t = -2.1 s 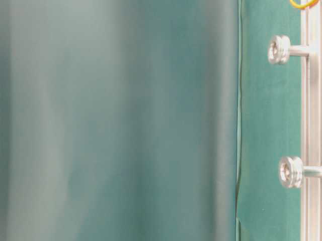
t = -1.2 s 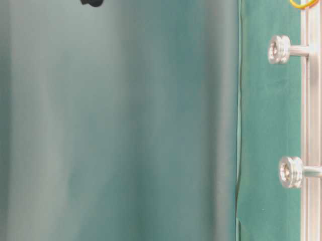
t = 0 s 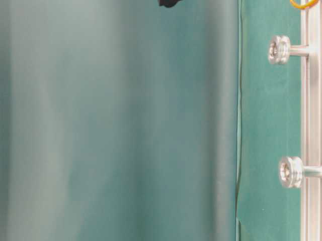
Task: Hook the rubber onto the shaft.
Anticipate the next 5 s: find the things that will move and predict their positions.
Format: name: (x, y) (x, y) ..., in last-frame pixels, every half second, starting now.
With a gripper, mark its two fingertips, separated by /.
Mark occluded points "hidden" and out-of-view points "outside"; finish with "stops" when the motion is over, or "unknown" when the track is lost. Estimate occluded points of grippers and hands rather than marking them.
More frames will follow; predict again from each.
orange rubber band: (304, 4) (304, 4) (304, 4) (304, 4) (291, 2) (264, 2) (238, 6) (239, 18) (241, 39) (244, 48) (243, 48)

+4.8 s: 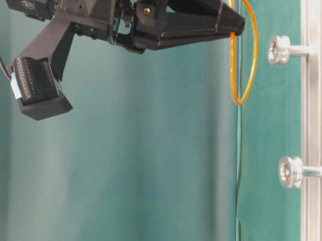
orange rubber band: (243, 48) (243, 48) (243, 48) (249, 48) (259, 49) (262, 46) (265, 43) (268, 43) (266, 45) (264, 55) (263, 68)
black robot gripper: (242, 30)/(243, 22) (242, 30)/(243, 22) (242, 30)/(243, 22) (246, 28)/(248, 20) (257, 26)/(259, 16) (263, 19)/(265, 10) (269, 12)/(271, 4) (274, 12)/(276, 4) (273, 21)/(275, 13) (269, 56)/(270, 50) (263, 90)/(263, 83)

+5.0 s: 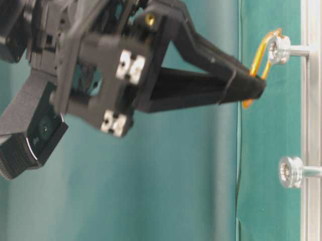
orange rubber band: (263, 68) (263, 83) (262, 93) (263, 99) (265, 104) (268, 108) (271, 111) (274, 113) (276, 116) (277, 119) (281, 120)
black robot gripper: (263, 90)/(263, 83) (257, 136)/(259, 128) (252, 163)/(253, 156) (252, 174)/(254, 167) (258, 182)/(259, 175) (264, 189)/(265, 182) (270, 195)/(271, 188) (276, 198)/(278, 191) (280, 204)/(281, 196) (285, 208)/(285, 201) (293, 209)/(293, 202)

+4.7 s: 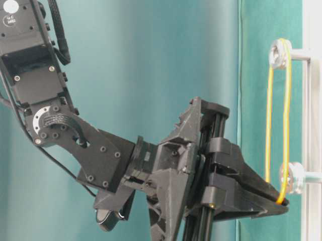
orange rubber band: (278, 120) (283, 120) (287, 120) (287, 120) (289, 119) (291, 118) (293, 117) (293, 117) (292, 116) stops
black robot gripper: (287, 209)/(288, 202) (297, 209)/(297, 202) (304, 209)/(304, 202) (306, 208)/(306, 201) (312, 206)/(312, 198) (317, 197)/(317, 190) (321, 184)/(320, 176) (321, 162)/(321, 155) (321, 145)/(320, 138) (321, 144)/(319, 125) (321, 157)/(317, 115)

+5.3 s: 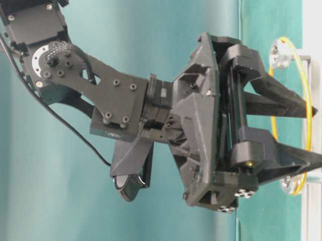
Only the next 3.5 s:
black robot gripper: (321, 160)/(316, 111) (294, 163)/(287, 114) (226, 152)/(230, 106) (194, 137)/(201, 94) (198, 130)/(200, 94) (203, 116)/(199, 98) (205, 99)/(202, 96) (194, 69)/(191, 67)

